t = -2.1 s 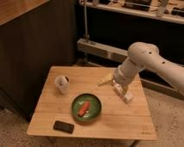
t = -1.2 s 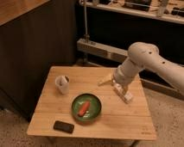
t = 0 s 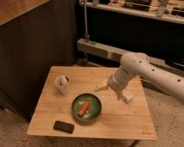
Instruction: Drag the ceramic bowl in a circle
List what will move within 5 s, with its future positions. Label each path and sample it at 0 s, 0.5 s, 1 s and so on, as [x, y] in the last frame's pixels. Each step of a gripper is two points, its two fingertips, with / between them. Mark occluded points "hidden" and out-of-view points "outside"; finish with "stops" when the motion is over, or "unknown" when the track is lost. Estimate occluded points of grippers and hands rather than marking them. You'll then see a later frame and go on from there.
green ceramic bowl: [87, 108] [87, 108] [87, 108] [87, 108] [87, 108] [87, 108] [86, 107] [85, 107] [89, 105] [94, 103] [97, 103]
orange carrot: [84, 108] [84, 108] [84, 108] [84, 108] [84, 108] [84, 109] [84, 109] [82, 109] [86, 106] [91, 103] [94, 102]
robot's right gripper: [115, 98]/[95, 92] [111, 101]/[92, 97] [109, 104]/[91, 100] [108, 106]/[91, 102] [107, 106]/[90, 102] [107, 106]/[89, 102] [103, 106]/[91, 103] [101, 106]/[93, 104] [101, 104]/[96, 102] [109, 99]/[105, 98] [112, 105]/[108, 104]

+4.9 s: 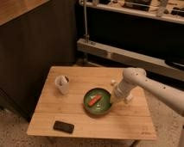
green ceramic bowl: [98, 102] [95, 107] [94, 109] [96, 107] [99, 110] [94, 114] [90, 109] [95, 105] [95, 107] [92, 113] [92, 106]
orange carrot: [95, 100] [92, 106] [90, 108] [92, 107] [95, 110] [90, 113] [86, 109] [91, 105] [91, 107] [88, 113] [89, 107]
robot's right gripper: [113, 103]/[109, 101] [111, 110]/[107, 109] [109, 108]/[105, 107] [112, 105]/[108, 104] [117, 111]/[113, 110] [109, 112]/[105, 112] [106, 105]/[101, 105] [108, 100]/[104, 100] [115, 107]/[111, 107] [108, 109]/[103, 109] [105, 101]/[101, 102]

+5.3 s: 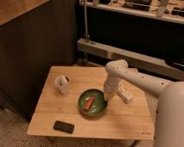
green ceramic bowl: [93, 103] [99, 109] [93, 110] [91, 105] [94, 103] [98, 108] [95, 111] [92, 110] [95, 104] [101, 107] [98, 113]
orange carrot: [89, 104] [95, 109] [89, 110] [87, 107] [91, 104] [95, 109] [92, 113] [88, 112] [91, 106] [97, 109] [94, 114]
robot's right gripper: [109, 100]/[104, 100] [114, 105]/[110, 105] [105, 106]/[101, 107] [106, 100]/[102, 101] [110, 99]/[106, 99] [115, 103]/[111, 104] [109, 105]/[105, 107] [106, 103]/[103, 104] [109, 97]/[105, 98] [115, 100]/[111, 101] [112, 103]/[109, 105]

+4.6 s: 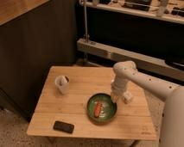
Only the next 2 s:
green ceramic bowl: [102, 108] [97, 114] [93, 116] [90, 108] [93, 103]
orange carrot: [98, 110] [93, 116] [89, 118] [86, 111] [90, 105]
robot's right gripper: [116, 101]/[112, 102] [110, 104]/[107, 106] [105, 106]/[101, 108] [102, 98]/[99, 100] [108, 95]/[105, 96]

